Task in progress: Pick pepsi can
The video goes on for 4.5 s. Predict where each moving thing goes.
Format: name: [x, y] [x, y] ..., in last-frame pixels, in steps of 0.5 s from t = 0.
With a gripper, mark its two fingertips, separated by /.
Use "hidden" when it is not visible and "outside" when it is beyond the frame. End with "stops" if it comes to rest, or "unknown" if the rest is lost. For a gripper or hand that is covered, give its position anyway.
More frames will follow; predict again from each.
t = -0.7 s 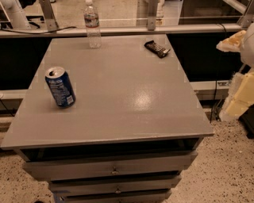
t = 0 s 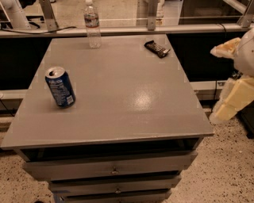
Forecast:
robot gripper: [212, 52]/[211, 120] [185, 61]/[178, 122] [158, 71]/[145, 123] [136, 75]/[118, 123] [128, 71]/[111, 119] [117, 67]/[99, 115] [96, 65]/[77, 113] [78, 68]/[60, 111] [67, 73]/[52, 105] [58, 78]/[49, 99]

